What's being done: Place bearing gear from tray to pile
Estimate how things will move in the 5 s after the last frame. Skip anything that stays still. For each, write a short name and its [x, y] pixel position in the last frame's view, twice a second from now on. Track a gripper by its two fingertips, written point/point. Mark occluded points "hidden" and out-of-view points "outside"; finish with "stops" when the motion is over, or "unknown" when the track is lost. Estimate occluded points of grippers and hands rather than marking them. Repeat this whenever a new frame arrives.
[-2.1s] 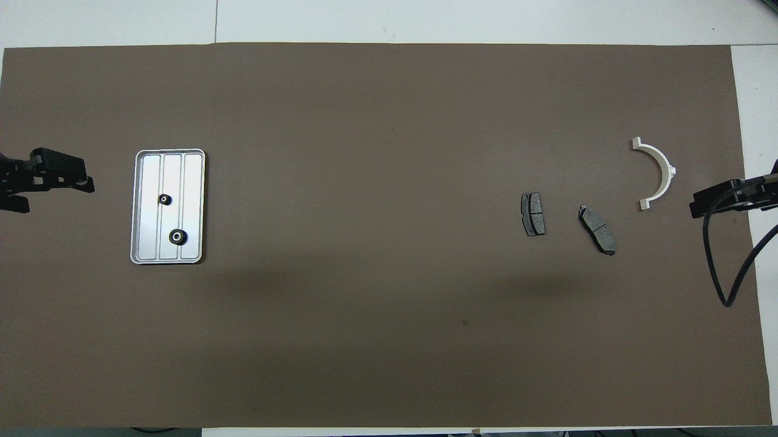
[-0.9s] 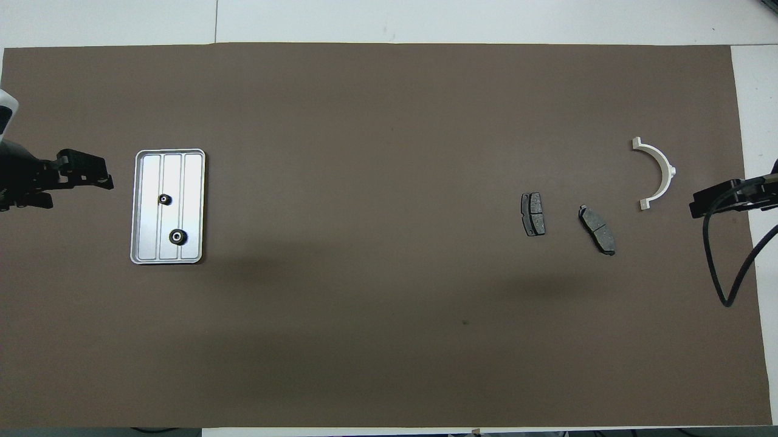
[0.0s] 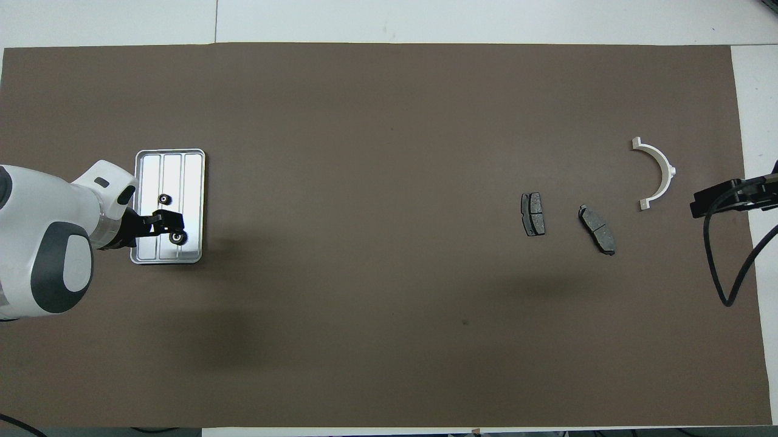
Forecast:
larger black bearing gear: [177, 237] [177, 237] [177, 237] [177, 237] [179, 232] [182, 224] [192, 214] hidden hidden hidden hidden
robot's left gripper: [176, 226]/[132, 239] [189, 230]/[148, 241] [191, 230]/[152, 240] [187, 231]/[161, 238] [188, 230]/[166, 235] [186, 229]/[170, 232] [234, 199]/[218, 206] [359, 196]/[345, 205] [380, 189]/[367, 198] [375, 200]/[362, 208] [374, 202]/[361, 211]
robot's right gripper: [761, 203]/[696, 210] [763, 202]/[698, 209] [763, 201]/[698, 207] [762, 200]/[697, 206] [762, 200]/[697, 206] [762, 185]/[696, 191] [762, 185]/[696, 191] [758, 188]/[693, 193] [761, 190]/[696, 194] [758, 194]/[694, 199] [756, 196]/[692, 202]

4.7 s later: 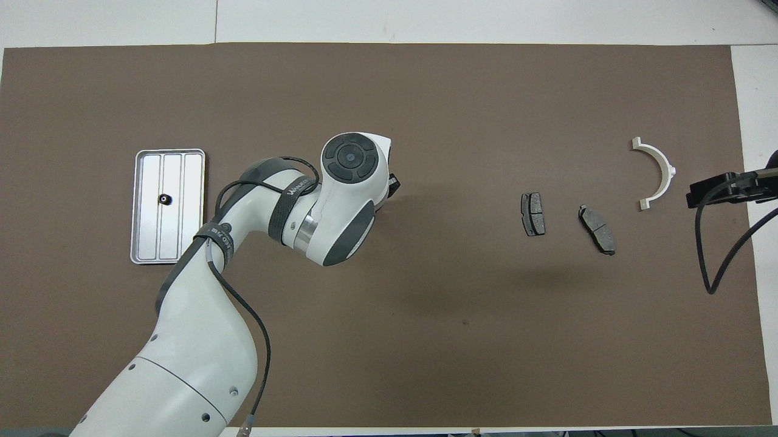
robot's left gripper: [374, 201]/[361, 209] [375, 202]/[359, 212] [349, 180]/[313, 204] [231, 172]/[188, 187] [176, 177]/[140, 184] [173, 186]/[142, 191] [173, 194]/[143, 200] [171, 195]/[145, 200] [168, 196]/[155, 198] stops
robot's right gripper: [756, 195]/[692, 200] [751, 199]/[688, 206] [747, 204]/[685, 210] [732, 188]/[671, 195] [596, 166]/[545, 172] [500, 196]/[453, 197] [453, 209]/[408, 204] [410, 227]/[366, 223] [404, 211]/[361, 208] [398, 205]/[356, 202] [394, 208]/[352, 206]

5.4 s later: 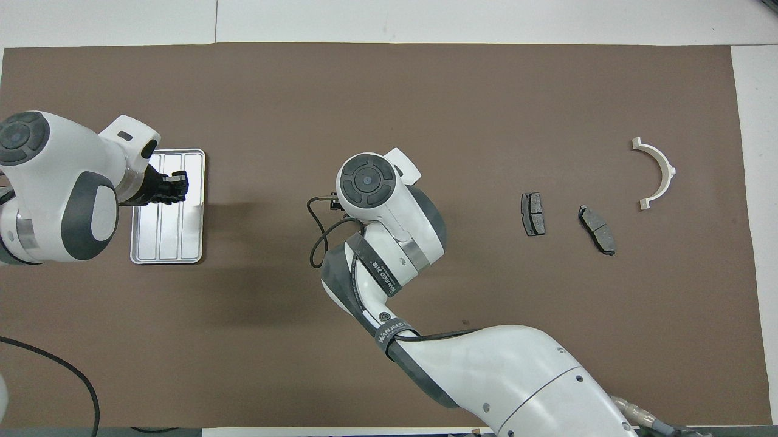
smaller black bearing gear: [176, 195] [188, 197] [192, 197] [202, 196] [220, 194] hidden hidden hidden hidden [355, 205] [355, 205]
robot's left gripper: [179, 194]/[168, 197] [189, 195]/[178, 199] [194, 196]/[183, 199] [195, 196]/[184, 199] [254, 190]/[244, 195] [351, 195]/[341, 200] [357, 193]/[347, 199] [358, 201]/[349, 206] [360, 200]/[349, 206] [358, 181]/[321, 201] [257, 141]/[215, 174]
robot's right gripper: [392, 208]/[352, 206] [387, 210]/[353, 208] [377, 210]/[362, 209] [392, 205]/[376, 205] [451, 157]/[434, 158] [573, 136]/[556, 139] [611, 158]/[596, 161] [607, 172]/[593, 176] stops

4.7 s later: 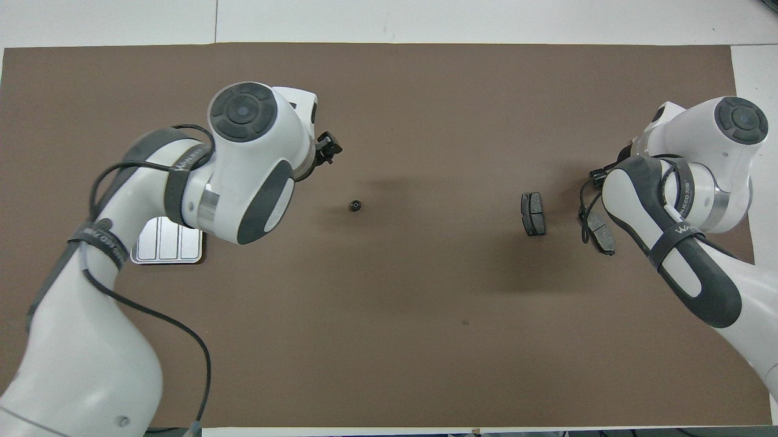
robot's left gripper: [325, 158]/[287, 184] [190, 143]/[142, 176] [89, 178]/[29, 213] [62, 184]/[2, 217] [75, 189]/[16, 218] [81, 188]/[22, 216] [90, 190]/[31, 217] [98, 195]/[39, 221] [91, 201]/[30, 227] stops
robot's right gripper: [608, 176]/[593, 180] [611, 175]/[590, 181] [601, 166]/[561, 173] [496, 192]/[451, 197] [426, 218]/[384, 219] [376, 212]/[340, 213] [373, 210]/[343, 210] [374, 211]/[344, 212] [371, 208]/[344, 209] [364, 208]/[351, 208] [363, 207]/[352, 207]

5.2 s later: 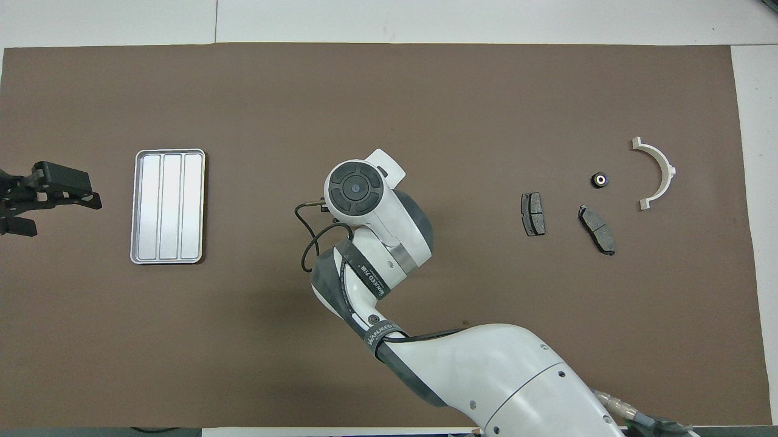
robot's left gripper: [92, 201]/[31, 226] [98, 202]/[36, 226] [88, 205]/[22, 227] [87, 207]/[21, 224] [87, 205]/[20, 215] stops
robot's right gripper: [364, 206]/[353, 206] [378, 195]/[368, 196] [436, 155]/[425, 157] [548, 135]/[538, 139] [569, 151]/[558, 155] [572, 168]/[562, 172] [574, 178]/[565, 182] [583, 176]/[559, 186] [600, 157]/[557, 167] [690, 171]/[632, 180] [741, 187]/[678, 194]

